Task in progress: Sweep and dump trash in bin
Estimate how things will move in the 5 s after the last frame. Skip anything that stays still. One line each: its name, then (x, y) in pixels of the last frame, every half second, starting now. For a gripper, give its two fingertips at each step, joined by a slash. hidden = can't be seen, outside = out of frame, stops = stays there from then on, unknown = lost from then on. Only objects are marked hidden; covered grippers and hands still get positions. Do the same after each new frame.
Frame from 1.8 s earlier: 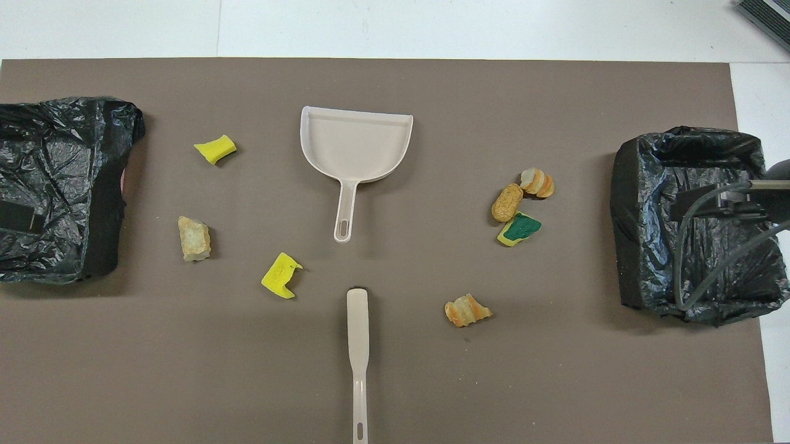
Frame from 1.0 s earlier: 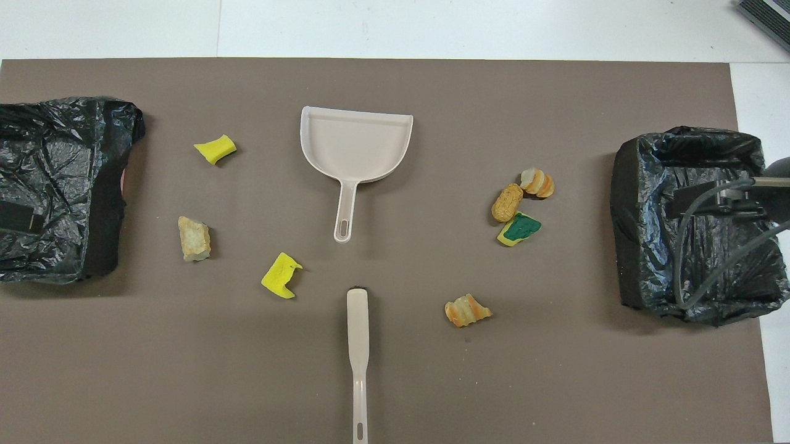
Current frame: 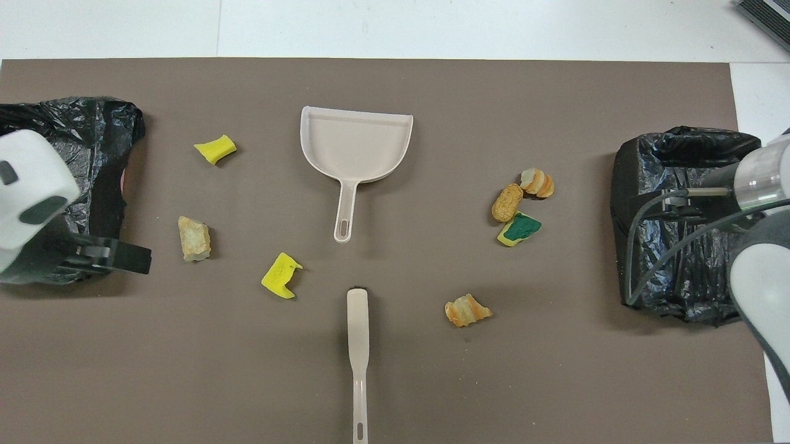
beige dustpan: (355, 153) (355, 153) (355, 153) (355, 153) (355, 153) (355, 153) (360, 155) (380, 146) (384, 148) (384, 149) (391, 150)
beige hand brush: (358, 361) (358, 361) (358, 361) (358, 361) (358, 361) (353, 366) (331, 370) (257, 339) (182, 284) (177, 266) (203, 264)
pale bread chunk: (194, 238) (194, 238) (194, 238) (194, 238) (194, 238) (194, 238) (194, 238) (194, 238) (194, 238) (195, 241) (226, 248)
robot's left gripper: (143, 263)/(71, 256) (248, 329)/(184, 324) (332, 362)/(277, 361) (371, 388)/(325, 388) (368, 392)/(332, 392) (357, 391)/(344, 391) (334, 399)/(321, 400) (267, 367)/(252, 369) (180, 299)/(164, 301) (166, 277)/(151, 278) (201, 289)/(188, 288)
robot's right gripper: (687, 216)/(629, 214) (642, 195)/(587, 192) (541, 169)/(493, 160) (438, 176)/(393, 163) (388, 196)/(343, 183) (371, 214)/(329, 207) (366, 219)/(351, 217) (379, 201)/(372, 200) (396, 210)/(374, 206) (402, 209)/(374, 204) (396, 207)/(381, 205)

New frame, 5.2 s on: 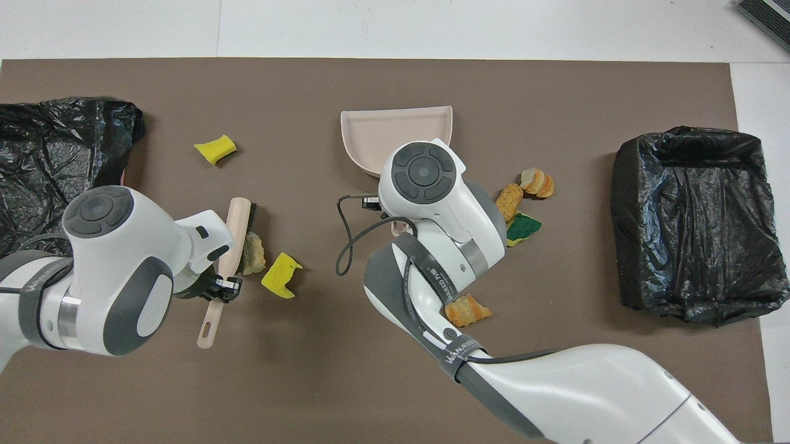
beige dustpan: (397, 150) (411, 163) (399, 208) (405, 239) (400, 252) (400, 258) stops
beige hand brush: (227, 269) (226, 245) (165, 191) (150, 151) (163, 165) (183, 207) (211, 244) (234, 274) (242, 305) (230, 326) (227, 322)
small yellow-green sponge piece: (216, 149) (216, 149) (216, 149) (216, 149) (218, 154) (235, 185) (260, 214) (289, 242) (295, 251) (268, 250) (249, 250)
notched yellow sponge piece: (281, 275) (285, 280) (285, 280) (285, 280) (285, 280) (285, 280) (286, 283) (289, 306) (290, 319) stops
pale bread chunk: (252, 253) (262, 250) (262, 250) (262, 250) (262, 250) (262, 250) (264, 256) (276, 276) stops
robot's left gripper: (223, 294)/(210, 293) (215, 273)/(202, 270) (149, 217)/(136, 211) (133, 177)/(121, 171) (152, 192)/(141, 185) (164, 231)/(154, 224) (195, 271)/(185, 264) (221, 297)/(211, 291) (227, 331)/(213, 325) (228, 347)/(212, 347) (233, 347)/(218, 349)
robot's right gripper: (406, 206)/(390, 206) (457, 210)/(441, 218) (464, 223)/(457, 239) (474, 223)/(475, 239) (470, 243)/(470, 259) stops

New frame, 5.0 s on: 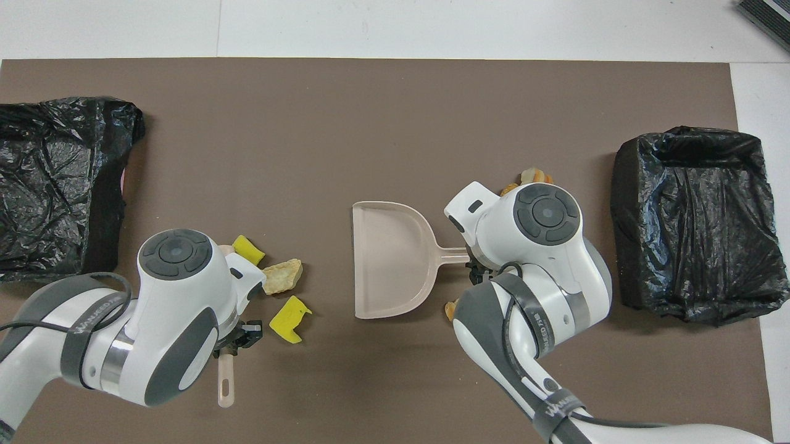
beige hand brush: (226, 322) (257, 319) (311, 314) (353, 304) (313, 334) (285, 366) (299, 369) (336, 323) (366, 307) (344, 284) (298, 271)
small yellow-green sponge piece: (248, 250) (257, 251) (313, 250) (335, 247) (336, 249) (336, 249) (336, 249) (335, 249) (347, 237) stops
notched yellow sponge piece: (290, 319) (291, 318) (332, 326) hidden (327, 340) (325, 342) (327, 342) (365, 296) (418, 274) stops
pale bread chunk: (281, 276) (288, 276) (335, 280) hidden (331, 295) (329, 298) (328, 298) (347, 274) (388, 252) stops
robot's left gripper: (232, 347)/(217, 349) (265, 342)/(251, 345) (321, 339)/(308, 341) (364, 331)/(350, 331) (322, 359)/(307, 361) (288, 404)/(274, 408) (317, 392)/(305, 400) (355, 342)/(344, 348) (380, 330)/(368, 333) (359, 313)/(346, 315) (280, 291)/(267, 289)

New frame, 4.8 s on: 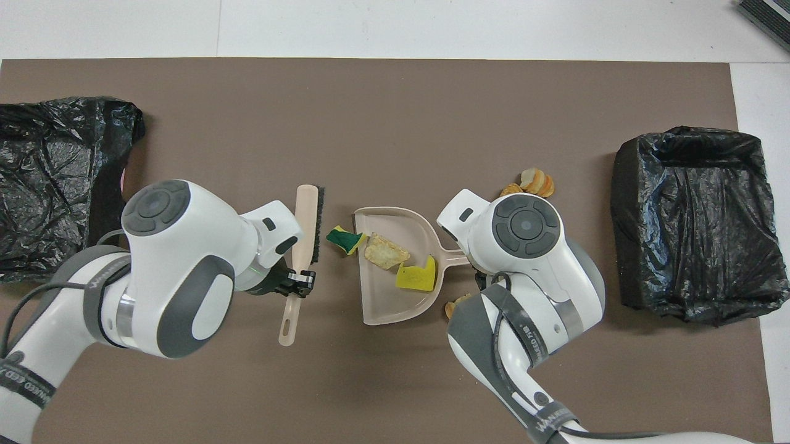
beige dustpan: (402, 264) (402, 264) (402, 264) (404, 266) (411, 269) (416, 263) (404, 254) (399, 247) (444, 230) (534, 204) (663, 214)
beige hand brush: (301, 261) (293, 288) (318, 305) (332, 321) (326, 324) (347, 325) (378, 382) (363, 409) (375, 414) (375, 419) (380, 414)
small yellow-green sponge piece: (346, 241) (346, 240) (364, 240) (374, 244) (364, 253) (385, 252) (376, 266) (369, 262) (413, 247) (499, 221) (627, 229)
notched yellow sponge piece: (416, 276) (416, 276) (415, 281) (415, 285) (420, 288) (426, 283) (412, 276) (405, 270) (453, 253) (540, 229) (666, 240)
pale bread chunk: (386, 253) (387, 253) (398, 251) (408, 251) (413, 253) (418, 248) (407, 241) (404, 235) (447, 215) (535, 189) (662, 201)
robot's left gripper: (300, 289)/(287, 288) (291, 316)/(279, 313) (331, 344)/(318, 340) (331, 347)/(318, 344) (326, 354)/(312, 353) (348, 349)/(334, 348) (376, 422)/(362, 418) outside outside outside outside
robot's right gripper: (476, 246)/(478, 263) (476, 246)/(478, 263) (476, 246)/(478, 263) (477, 248)/(479, 264) (481, 252)/(483, 268) (489, 246)/(490, 262) (478, 243)/(478, 260) (473, 242)/(472, 258) (524, 213)/(525, 230) (622, 184)/(623, 203) (772, 200)/(774, 220)

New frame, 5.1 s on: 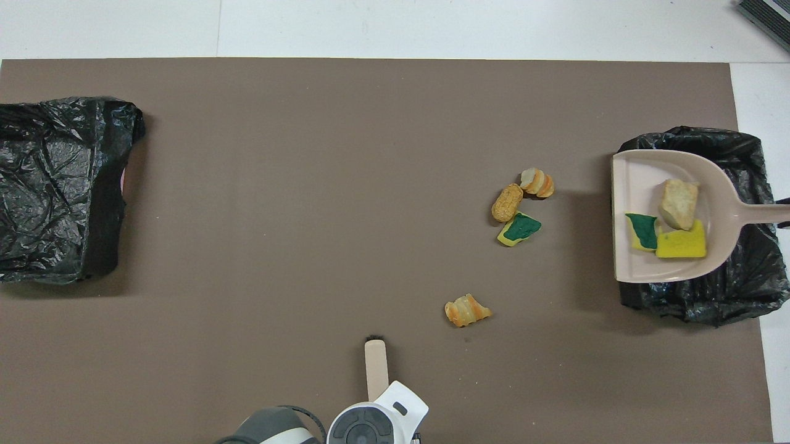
beige dustpan: (679, 216) (760, 237) (784, 221) (789, 206) (762, 191) (662, 174) (547, 155) (450, 157) (403, 169) (391, 174) (394, 175)
small yellow-green sponge piece: (642, 231) (717, 250) (709, 242) (715, 229) (715, 229) hidden (669, 242) hidden (671, 243) stops
notched yellow sponge piece: (681, 242) (760, 262) (750, 246) (735, 234) (724, 232) (710, 232) stops
pale bread chunk: (678, 203) (747, 223) (698, 210) (676, 215) (676, 215) hidden (676, 215) hidden (676, 215) stops
robot's left gripper: outside (403, 414)/(368, 417) (380, 312)/(331, 313) (314, 201)/(263, 206) (179, 159)/(113, 161) (54, 195)/outside (36, 234)/outside (24, 230)/outside stops
robot's right gripper: (787, 204)/(788, 223) outside outside outside outside outside/(785, 194) (636, 183)/(623, 202) (491, 202)/(474, 211) (401, 222)/(383, 222) (395, 236)/(378, 234) (419, 237)/(371, 231)

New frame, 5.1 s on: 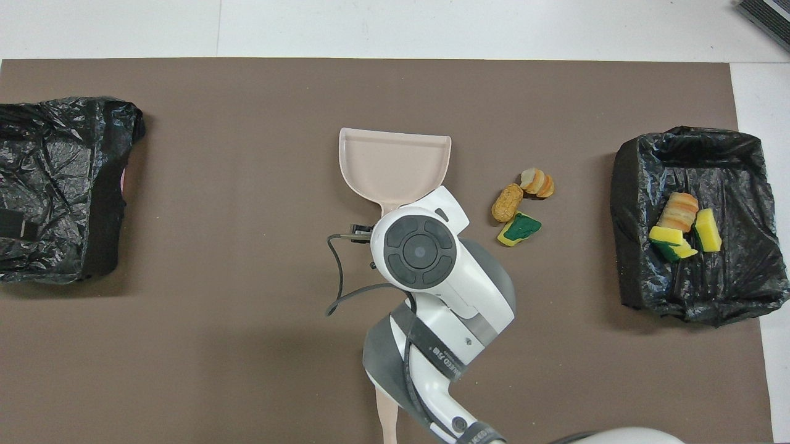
beige hand brush: (386, 411) (386, 411) (386, 411) (386, 411) (386, 411) (387, 411) (405, 407) (437, 388) (483, 348) (514, 304) (541, 269)
striped croissant piece: hidden (467, 311) (467, 311) (467, 311) (467, 311) (467, 311) (467, 311) (467, 311) (464, 311) (482, 295) (494, 273)
green-topped sponge piece: (520, 229) (520, 229) (520, 229) (520, 229) (520, 229) (520, 229) (520, 229) (520, 229) (520, 229) (525, 226) (541, 215)
robot's left gripper: (27, 231)/outside (28, 231)/outside (34, 230)/outside (71, 205)/outside (241, 187)/(177, 183) (346, 215)/(292, 208) (397, 230)/(347, 224) (410, 235)/(365, 232) (410, 229)/(366, 228) (395, 231)/(377, 230) (382, 227)/(367, 224)
robot's right gripper: (417, 241)/(369, 234) (390, 326)/(338, 324) (398, 407)/(346, 403) outside/(363, 441) outside outside outside (447, 424)/(433, 423) (487, 380)/(473, 379) (521, 332)/(508, 332) (550, 298)/(536, 298)

